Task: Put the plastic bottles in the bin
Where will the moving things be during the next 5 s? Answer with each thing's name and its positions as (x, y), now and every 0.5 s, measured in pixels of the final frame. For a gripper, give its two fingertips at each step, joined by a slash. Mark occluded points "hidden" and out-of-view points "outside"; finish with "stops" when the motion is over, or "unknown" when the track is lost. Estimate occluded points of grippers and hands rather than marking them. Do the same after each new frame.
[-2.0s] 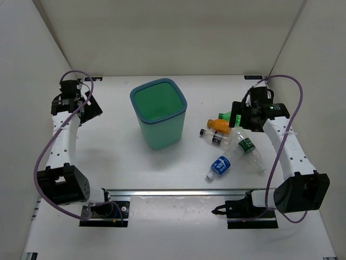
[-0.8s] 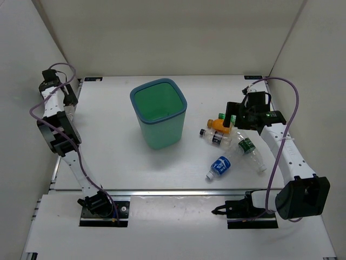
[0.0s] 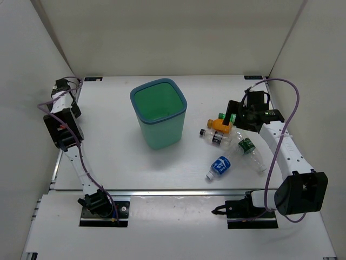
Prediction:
clear bottle with red cap: (68, 114) (69, 113) hidden (118, 66) (141, 92) (159, 104) (160, 109) (161, 112) stops
small bottle with black label: (216, 138) (216, 138) (216, 138) (216, 138) (216, 138) (216, 138) (216, 138) hidden hidden (156, 115) hidden
robot's left gripper: (56, 125)/(72, 120) (65, 122)/(67, 121) (71, 95)/(78, 93) (139, 59)/(149, 59) (151, 90)/(167, 92) (138, 88)/(158, 89) (95, 135)/(115, 128) (96, 138)/(115, 129) (100, 134)/(119, 127) (110, 140)/(129, 137) (148, 141)/(165, 149)
robot's right gripper: (224, 123)/(242, 127) (226, 120)/(243, 126) (225, 121)/(243, 126) (230, 129)/(248, 133) (223, 135)/(242, 137) (211, 138)/(227, 131) (212, 143)/(224, 131) (210, 139)/(217, 133) (192, 76)/(202, 70) (147, 110)/(159, 99) (189, 86)/(207, 79)

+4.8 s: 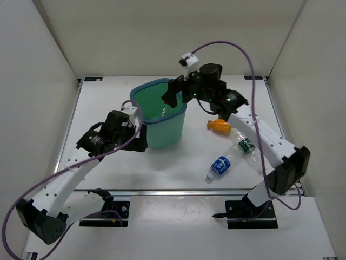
clear bottle with blue label: (225, 162) (225, 162) (224, 162) (215, 156) (188, 129) (158, 92) (168, 110) (167, 109) (168, 107) stops
orange bottle: (220, 125) (220, 125) (220, 125) (220, 125) (220, 125) (220, 125) (220, 125) (219, 126) (219, 127) (220, 132) (207, 97)
clear bottle with green label: (250, 150) (250, 150) (251, 150) (254, 149) (259, 147) hidden hidden hidden hidden hidden (256, 149)
robot's left gripper: (129, 142)/(148, 145) (187, 142)/(202, 154) (223, 147)/(235, 161) (225, 153)/(233, 162) (190, 117)/(201, 124) (147, 75)/(163, 75) (143, 80)/(163, 81) (110, 109)/(131, 105) (113, 122)/(133, 120) (108, 119)/(129, 116) (106, 118)/(127, 115)
robot's right gripper: (162, 97)/(177, 87) (243, 97)/(264, 101) (269, 126)/(288, 137) (278, 125)/(299, 138) (262, 130)/(282, 140) (251, 133)/(270, 140) (230, 130)/(248, 136) (221, 123)/(235, 135) (218, 118)/(228, 133) (220, 126)/(227, 136) (208, 107)/(218, 113)

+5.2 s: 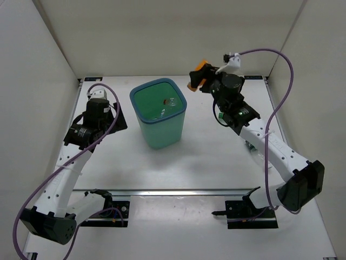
orange bottle: (198, 75) (154, 92) hidden hidden hidden hidden hidden hidden hidden hidden hidden
clear bottle with green label: (256, 149) hidden (249, 150) (245, 152) (239, 153) (233, 154) (198, 99) (156, 86) (153, 95) (159, 98) (162, 100)
robot's left gripper: (104, 127)/(124, 121) (101, 136)/(120, 128) (107, 126)/(127, 120) (106, 109)/(127, 104) (93, 127)/(112, 119) (90, 129)/(110, 120) (89, 110)/(110, 103) (99, 127)/(120, 122) (101, 132)/(122, 128) (102, 121)/(122, 115) (100, 124)/(119, 117)
robot's right gripper: (191, 73)/(203, 75) (144, 103)/(157, 93) (191, 81)/(209, 75) (234, 142)/(251, 142) (228, 146)/(243, 143) (225, 145)/(231, 144) (203, 82)/(211, 78) (145, 79)/(150, 73) (168, 77)/(179, 66) (236, 95)/(249, 89) (229, 111)/(238, 105)

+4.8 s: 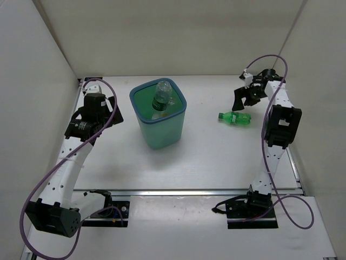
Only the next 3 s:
clear bottle with green label: (162, 100) (162, 100) (162, 100) (162, 100) (162, 100) (164, 104) (165, 107)
green bottle: (235, 118) (235, 121) (221, 104) (200, 79) (151, 73) (150, 96) (154, 112)
robot's left gripper: (100, 122)/(119, 116) (100, 128)/(119, 121) (99, 131)/(118, 124) (94, 130)/(114, 122) (94, 137)/(114, 129) (94, 140)/(113, 132) (95, 140)/(115, 132)
robot's right gripper: (232, 109)/(243, 104) (226, 121)/(236, 114) (230, 124)/(238, 117) (188, 77)/(199, 67) (138, 82)/(142, 69) (135, 104)/(137, 95) (156, 83)/(163, 74)

